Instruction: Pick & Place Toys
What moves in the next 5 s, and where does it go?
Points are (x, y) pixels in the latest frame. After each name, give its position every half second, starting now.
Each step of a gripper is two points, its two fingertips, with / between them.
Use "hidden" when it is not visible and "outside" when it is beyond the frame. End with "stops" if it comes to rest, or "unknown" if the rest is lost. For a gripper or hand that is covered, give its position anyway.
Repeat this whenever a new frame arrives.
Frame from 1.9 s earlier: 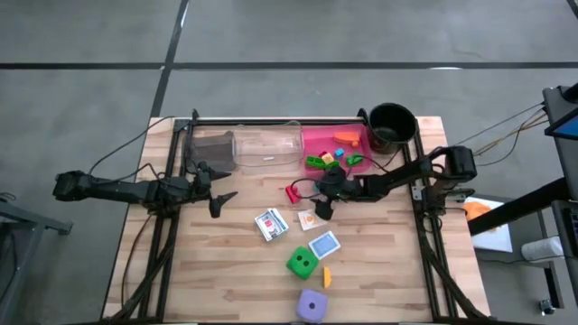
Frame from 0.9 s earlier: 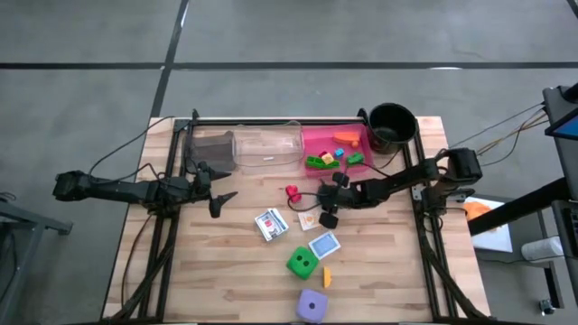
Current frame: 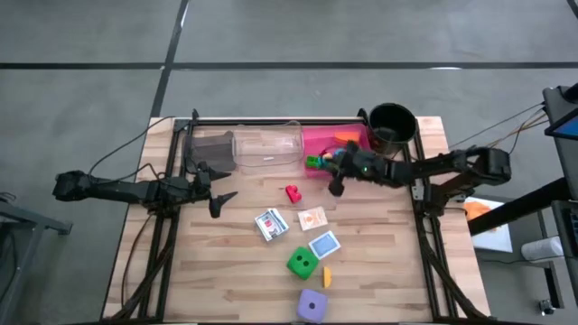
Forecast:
red toy brick: (293, 193) (293, 193) (293, 193) (293, 193) (293, 193) (293, 193) hidden (291, 200) (295, 193) (305, 176) (316, 160)
robot's left gripper: (231, 175)/(238, 192) (231, 175)/(238, 192) (233, 175)/(238, 193) (248, 180)/(251, 200) (281, 184)/(277, 203) (294, 182)/(285, 199) (296, 186)/(288, 201) (289, 193)/(288, 195) (295, 189)/(295, 189) (321, 162)/(321, 163) (322, 154)/(322, 154)
robot's right gripper: (321, 166)/(322, 162) (325, 164)/(330, 153) (323, 178)/(325, 162) (336, 191)/(336, 175) (337, 199)/(335, 183) (341, 209)/(336, 193) stops

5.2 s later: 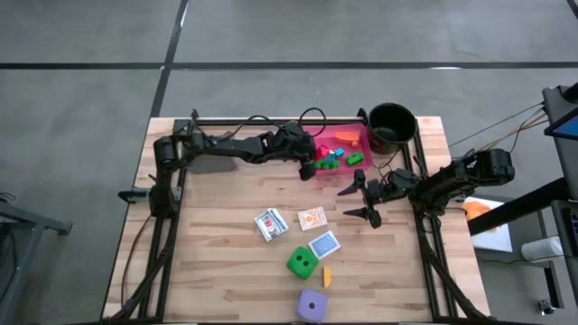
red toy brick: (320, 153) (318, 155) (317, 156) (320, 156) (327, 164) (322, 166) stops
robot's left gripper: (320, 152)/(320, 152) (316, 151)/(318, 154) (315, 148)/(319, 158) (311, 143)/(318, 154) (311, 139)/(319, 151) (315, 162)/(317, 180) (278, 193)/(279, 209) (270, 207)/(269, 223) (273, 197)/(274, 214) stops
robot's right gripper: (343, 212)/(337, 196) (343, 212)/(337, 196) (343, 212)/(337, 196) (343, 212)/(337, 196) (341, 209)/(337, 193) (343, 215)/(337, 199) (337, 215)/(332, 199) (338, 230)/(331, 214) (330, 233)/(327, 216) (323, 231)/(318, 215) (318, 222)/(314, 206)

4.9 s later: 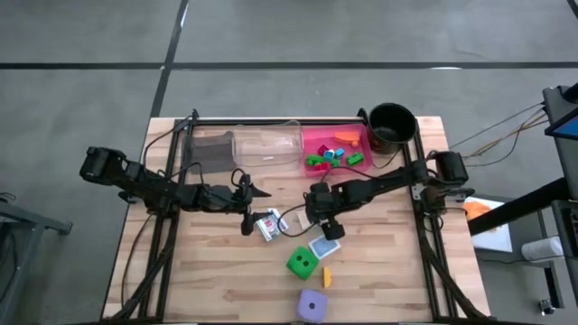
orange and white card: (312, 218) (308, 205) hidden hidden hidden hidden (310, 201) stops
robot's left gripper: (271, 197)/(273, 214) (272, 197)/(273, 213) (272, 197)/(273, 213) (269, 213)/(267, 229) (268, 203)/(270, 219) (266, 207)/(269, 221) stops
robot's right gripper: (319, 224)/(314, 208) (316, 211)/(313, 195) (314, 215)/(311, 199) (312, 220)/(307, 204) (312, 219)/(306, 203) (309, 221)/(303, 205) (292, 218)/(290, 201) (285, 215)/(285, 198) (291, 219)/(288, 197) (291, 212)/(289, 192) (297, 214)/(296, 195)

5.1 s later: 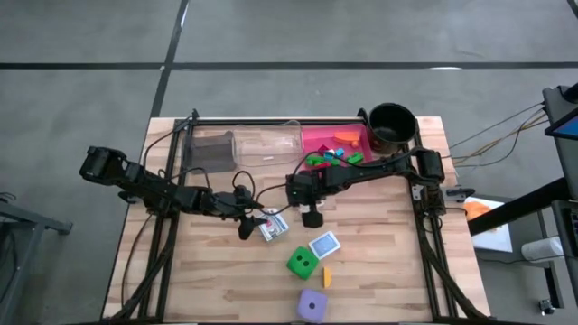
orange and white card: (310, 202) (309, 203) (309, 203) (308, 203) (306, 202) (303, 199) (282, 199) (284, 158) (281, 148) (274, 154) (272, 156)
robot's right gripper: (303, 216)/(301, 196) (307, 216)/(305, 197) (315, 212)/(310, 194) (314, 211)/(308, 194) (313, 210)/(309, 196) (309, 204)/(306, 189) (285, 207)/(280, 192) (284, 165)/(283, 150) (281, 153)/(281, 139) (281, 157)/(281, 143) (317, 202)/(313, 191)

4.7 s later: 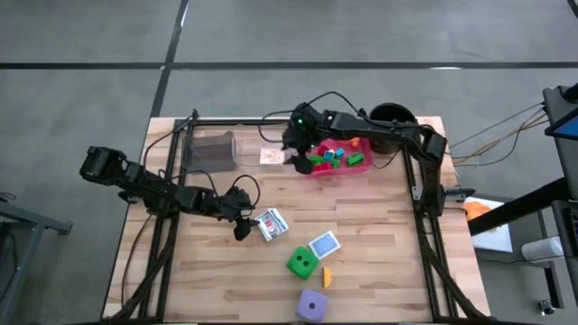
blue playing card: (324, 245) (324, 245) (324, 245) (324, 245) (324, 246) (322, 246) (320, 245) hidden (301, 189) (287, 139) (269, 150)
robot's right gripper: (284, 164)/(282, 152) (332, 227)/(327, 214) (347, 249)/(342, 227) (342, 250)/(338, 232) (336, 249)/(329, 227) (335, 254)/(327, 234) (334, 251)/(330, 239) (329, 236)/(328, 233) (300, 188)/(300, 186) (286, 144)/(286, 142) (276, 154)/(276, 144)

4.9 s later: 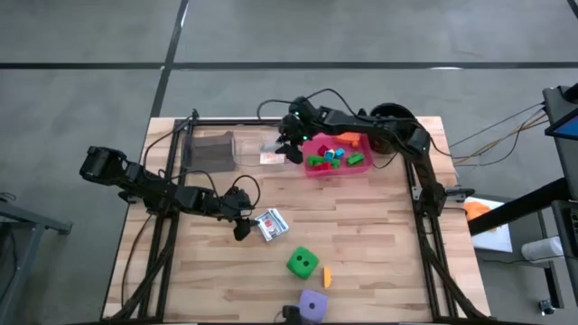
blue playing card: (272, 148) (257, 159) stops
robot's left gripper: (255, 209)/(259, 223) (255, 209)/(259, 223) (251, 233)/(248, 247) (252, 233)/(248, 247) (260, 217)/(259, 232) (260, 216)/(261, 230) (270, 217)/(268, 235) (277, 217)/(272, 240) (276, 220)/(269, 241) (274, 221)/(271, 237) (273, 213)/(271, 225)
robot's right gripper: (276, 153)/(276, 145) (271, 153)/(269, 140) (287, 179)/(283, 161) (326, 214)/(322, 196) (335, 236)/(332, 217) stops

